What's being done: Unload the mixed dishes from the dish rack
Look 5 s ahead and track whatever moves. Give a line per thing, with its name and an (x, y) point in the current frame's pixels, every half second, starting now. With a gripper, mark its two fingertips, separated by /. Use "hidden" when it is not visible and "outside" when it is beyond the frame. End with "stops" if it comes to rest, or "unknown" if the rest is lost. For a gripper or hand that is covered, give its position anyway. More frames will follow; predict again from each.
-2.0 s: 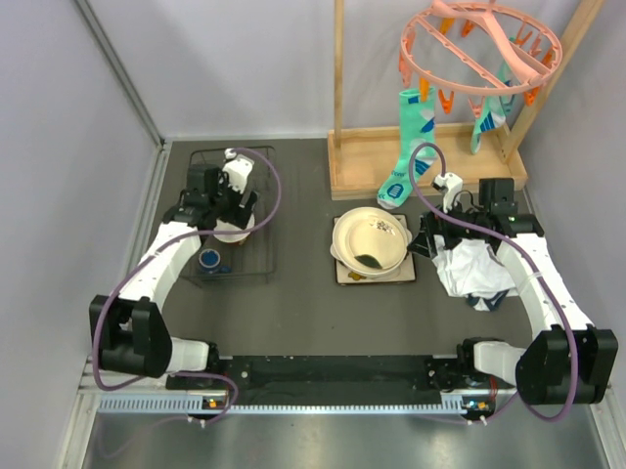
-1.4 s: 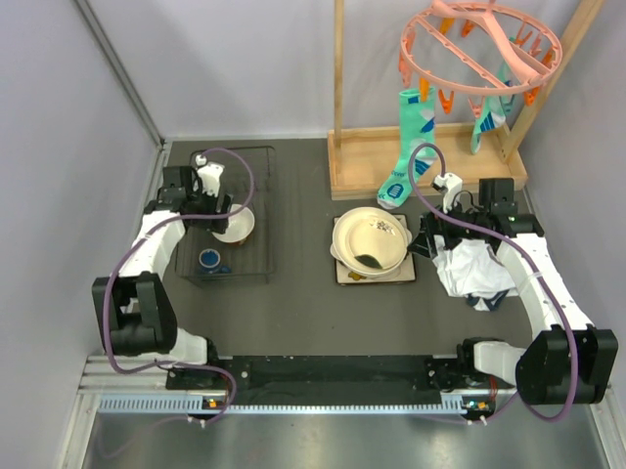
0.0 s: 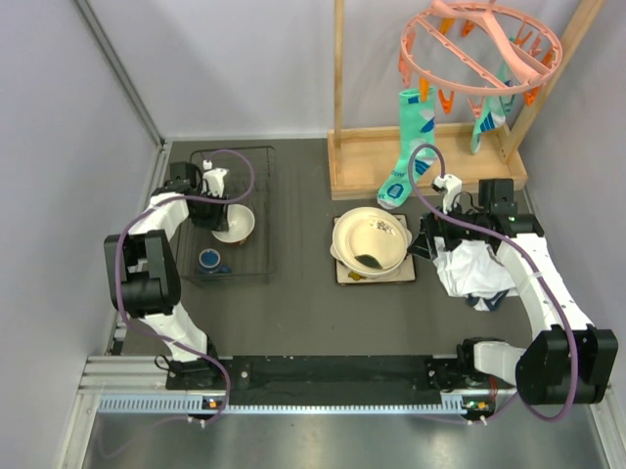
white bowl: (234, 224) (236, 227) (235, 216) (238, 203) (261, 199) (292, 204) (305, 209) (312, 210) (315, 206) (316, 204) (321, 208)
robot's left gripper: (218, 227)/(228, 229) (223, 227)/(225, 227) (221, 217)/(223, 217) (225, 202)/(227, 203) (258, 199)/(260, 199) (279, 199)/(282, 200) (289, 203)/(291, 204) (297, 204)/(299, 205) (300, 202)/(302, 203) stops
robot's right gripper: (409, 249)/(429, 233) (409, 249)/(429, 234) (409, 249)/(429, 234) (403, 250)/(423, 233) (384, 217)/(406, 198) (350, 191)/(372, 181) (332, 198)/(353, 189) (325, 207)/(345, 197) (324, 214)/(342, 203) (324, 216)/(334, 209) (332, 209)/(335, 207)

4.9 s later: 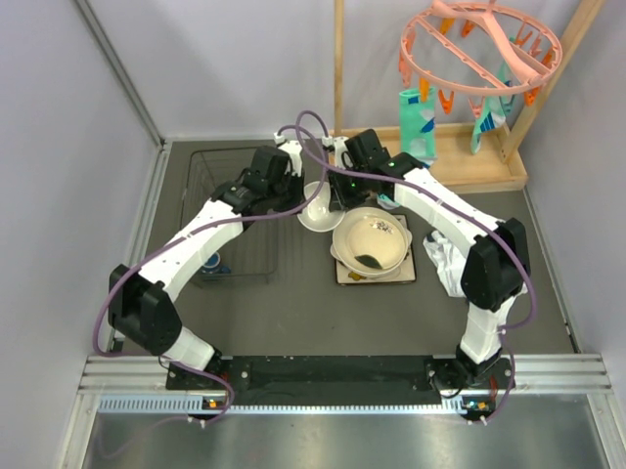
white bowl: (321, 206) (324, 216) (350, 236) (389, 263) (403, 286) (411, 302) stops
robot's left gripper: (300, 201)/(304, 202) (283, 192)/(310, 199) (258, 175)/(290, 183) (251, 179)/(281, 188) (251, 185)/(279, 195) (249, 189)/(277, 199) (249, 191)/(277, 201) (248, 194)/(276, 203) (247, 194)/(275, 204) (223, 201)/(253, 212) (198, 226)/(229, 238)
robot's right gripper: (332, 208)/(334, 207) (334, 216)/(336, 214) (361, 236)/(363, 234) (399, 257)/(401, 255) (417, 283)/(418, 281) (419, 295)/(420, 293) (418, 300)/(419, 298) (416, 298)/(417, 295) (413, 303)/(420, 287) (407, 279)/(418, 255) (398, 263)/(414, 235)

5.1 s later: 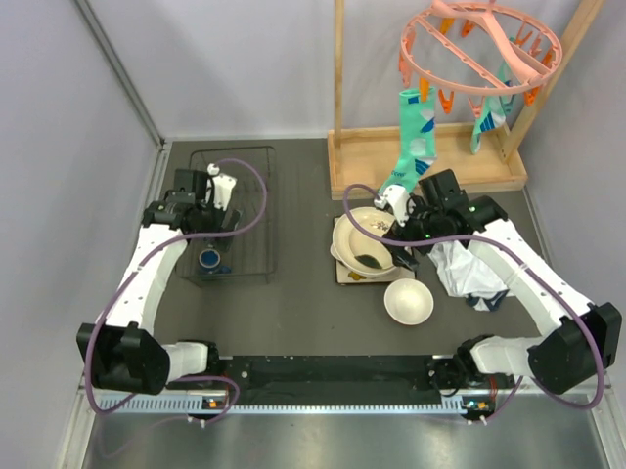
dark blue mug: (211, 261) (211, 261) (211, 261) (211, 261) (211, 261) (214, 258) (221, 244) (235, 227) (268, 202) (280, 182) (281, 169)
robot's left gripper: (195, 232)/(226, 244) (194, 250)/(224, 264) (194, 254)/(223, 269) (195, 255)/(222, 269) (200, 257)/(221, 268) (203, 249)/(224, 259) (209, 237)/(231, 246) (219, 220)/(241, 227) (258, 200)/(272, 202) (279, 179)/(281, 176) (282, 165)/(277, 162)
robot's right gripper: (396, 262)/(412, 234) (393, 267)/(409, 241) (392, 269)/(408, 242) (392, 272)/(408, 246) (392, 274)/(408, 248) (392, 274)/(408, 249) (389, 269)/(407, 244) (380, 246)/(401, 223) (373, 215)/(395, 195) (359, 182)/(377, 164) (344, 163)/(356, 150)

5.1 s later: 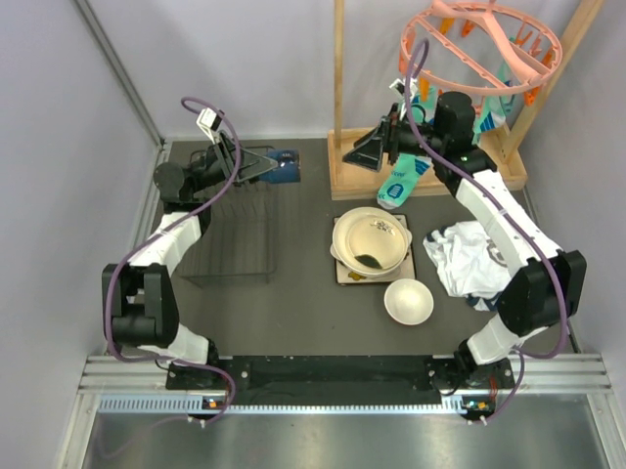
dark blue mug: (281, 166) (286, 165) (290, 165) (292, 165) (293, 167) (293, 168) (293, 170) (302, 181) (328, 209) (357, 254) (356, 289)
robot's left gripper: (283, 165)/(278, 162) (287, 165)/(281, 160) (292, 167)/(285, 162) (294, 165)/(288, 161) (294, 166)/(288, 163) (294, 168)/(289, 166) (289, 169)/(285, 167) (276, 166)/(272, 162) (249, 166)/(261, 165) (231, 186)/(254, 185) (221, 188)/(247, 188)
robot's right gripper: (342, 157)/(352, 145) (312, 159)/(321, 147) (301, 160)/(309, 149) (292, 163)/(295, 157) (291, 165)/(291, 165) (292, 167)/(293, 166) (294, 167)/(295, 166) (305, 170)/(305, 169) (340, 204)/(341, 203) (364, 250)/(364, 249) (362, 280)/(362, 279)

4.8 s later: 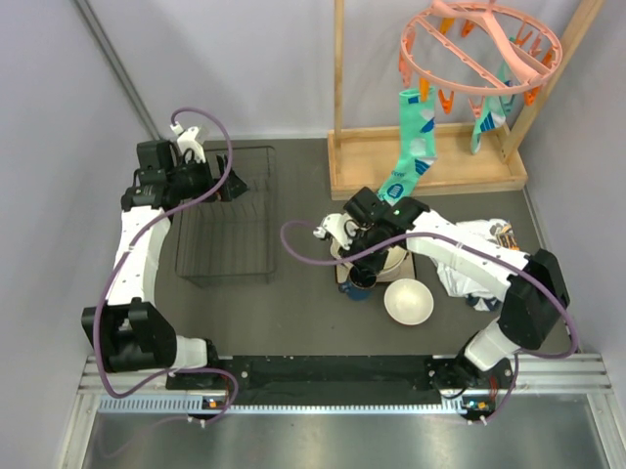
dark blue mug: (358, 283) (353, 296) (352, 295) (355, 300) stops
robot's left gripper: (223, 188)/(249, 187) (220, 190)/(246, 190) (219, 192)/(245, 192) (220, 198)/(246, 198) (220, 200)/(246, 199) (220, 199)/(246, 199) (220, 199)/(246, 199) (219, 199)/(246, 199) (217, 201)/(244, 202) (199, 193)/(231, 193) (190, 180)/(224, 180)
robot's right gripper: (364, 273)/(364, 272) (358, 283)/(358, 282) (356, 283)/(357, 282) (360, 288)/(360, 287) (361, 292)/(361, 291) (360, 292)/(361, 291) (359, 294)/(361, 289) (358, 290)/(361, 282) (363, 245)/(368, 235) (418, 179)/(442, 166) (462, 153)/(506, 147)

